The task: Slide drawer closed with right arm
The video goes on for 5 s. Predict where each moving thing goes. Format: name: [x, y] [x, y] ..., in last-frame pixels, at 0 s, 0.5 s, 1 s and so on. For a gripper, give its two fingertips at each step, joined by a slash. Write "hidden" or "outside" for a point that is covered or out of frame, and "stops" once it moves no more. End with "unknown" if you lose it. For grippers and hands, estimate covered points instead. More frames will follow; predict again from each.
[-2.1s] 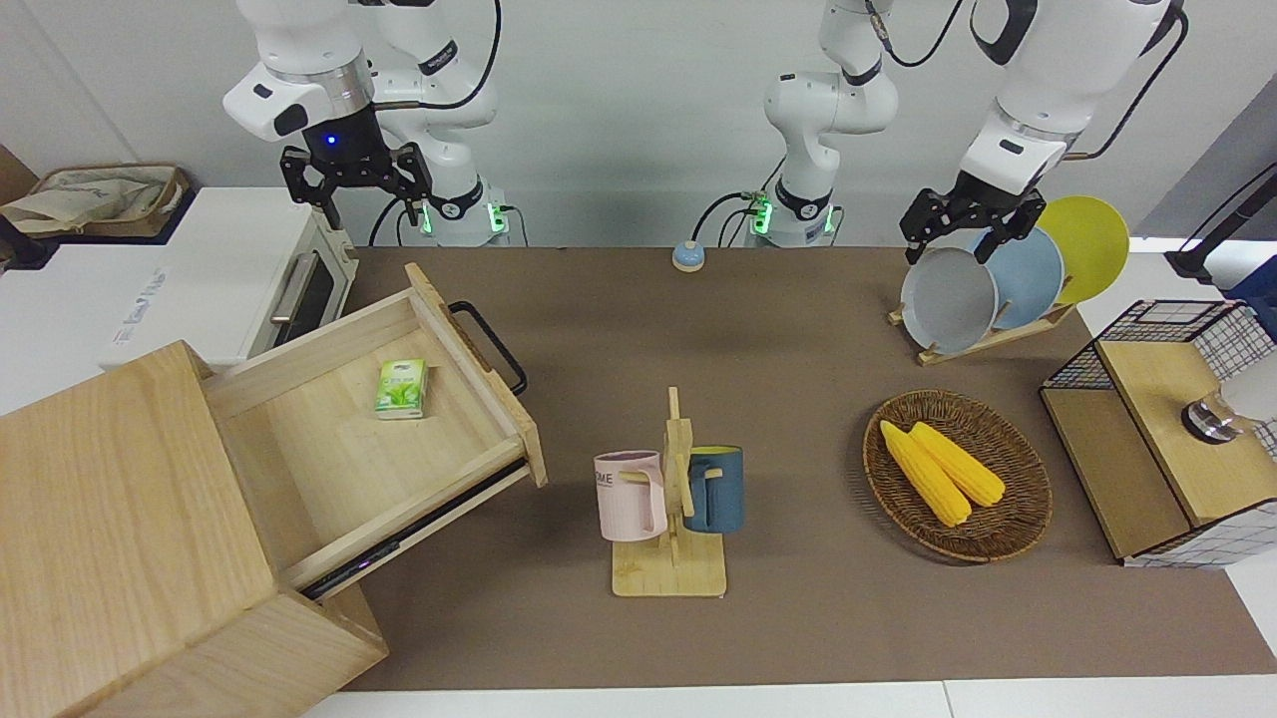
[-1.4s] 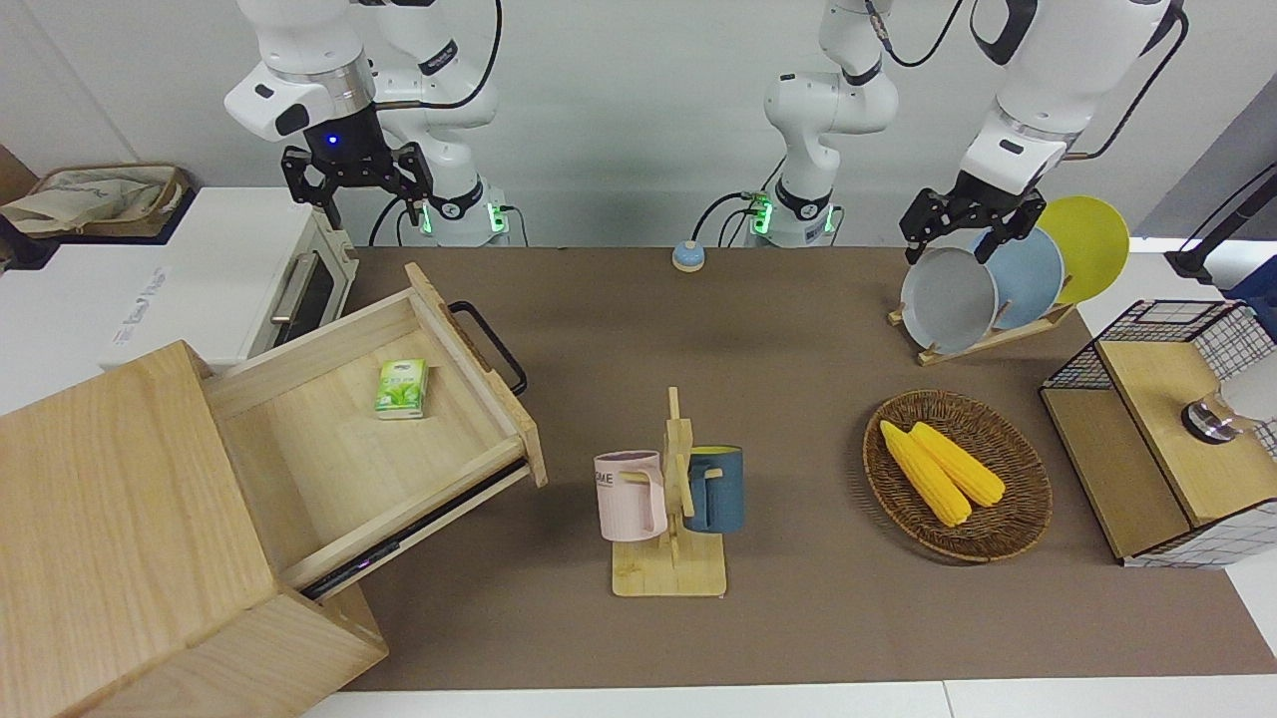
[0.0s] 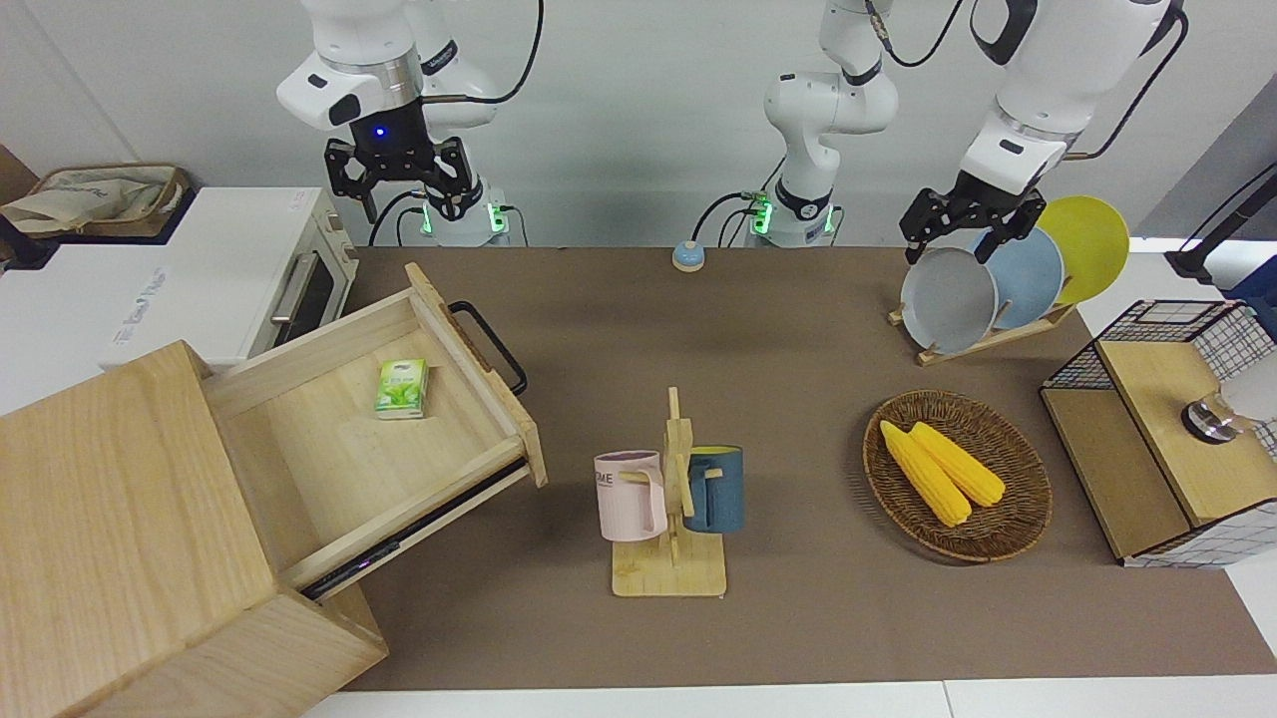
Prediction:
left gripper: [371, 221]/[457, 217] [420, 231]/[498, 232] [456, 240]/[529, 258] [472, 260]/[531, 290] [484, 282]/[530, 322] [482, 295]/[514, 342] [492, 304]/[513, 355] [497, 318]/[513, 361] [498, 335]/[509, 366] [499, 353]/[506, 370] [499, 359]/[505, 371]

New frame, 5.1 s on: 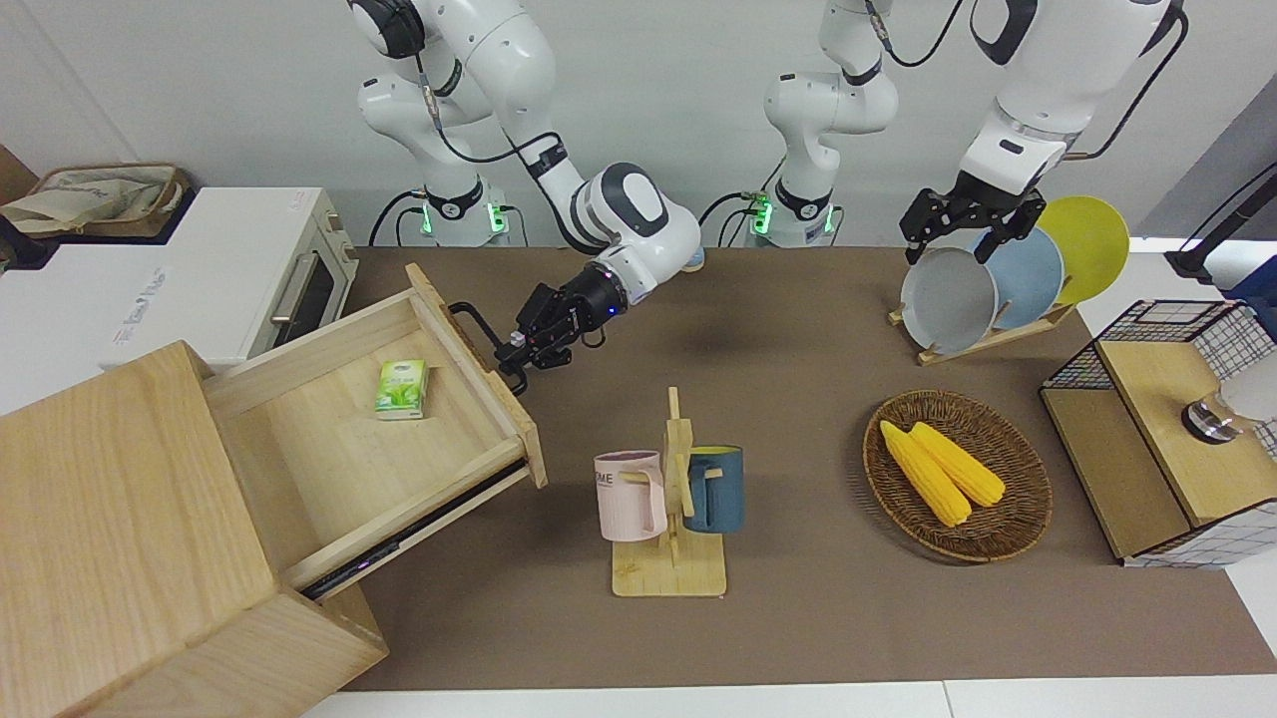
wooden drawer with black handle: [361, 431] [349, 440] [333, 449] [304, 465] [229, 505] [157, 544] [147, 549] stops
small green box: [401, 389] [388, 398] [371, 407] [342, 423] [267, 459] hidden hidden hidden hidden hidden hidden
left gripper: [499, 359]/[505, 371] [487, 369]/[492, 381] [471, 379]/[477, 393] [442, 393]/[448, 407] [367, 429]/[375, 443] [290, 464]/[299, 478] [281, 469]/[289, 483] [278, 468]/[299, 485] [292, 453]/[343, 480] [349, 399]/[408, 423] [369, 332]/[446, 342]

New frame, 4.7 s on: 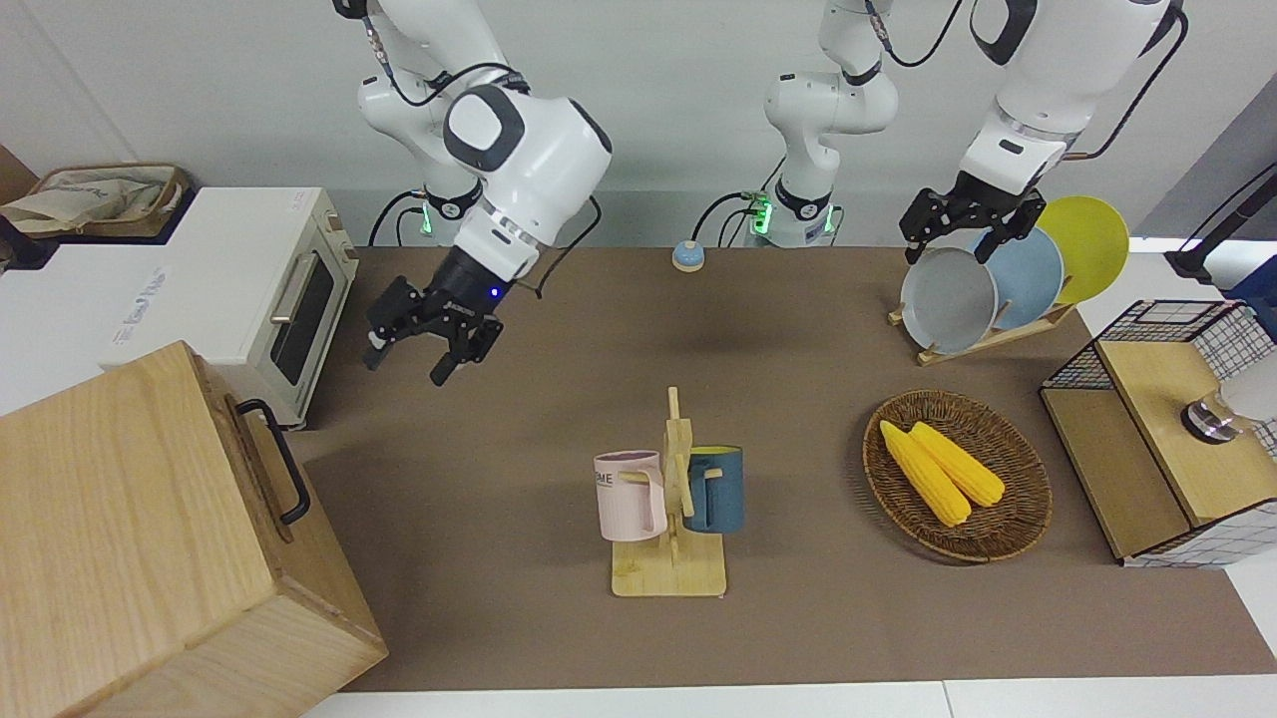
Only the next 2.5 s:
left gripper: [369, 365]/[437, 383] [369, 303]/[454, 306] [357, 283]/[442, 282] [344, 266]/[427, 262] [331, 249]/[413, 241] [331, 249]/[413, 241]

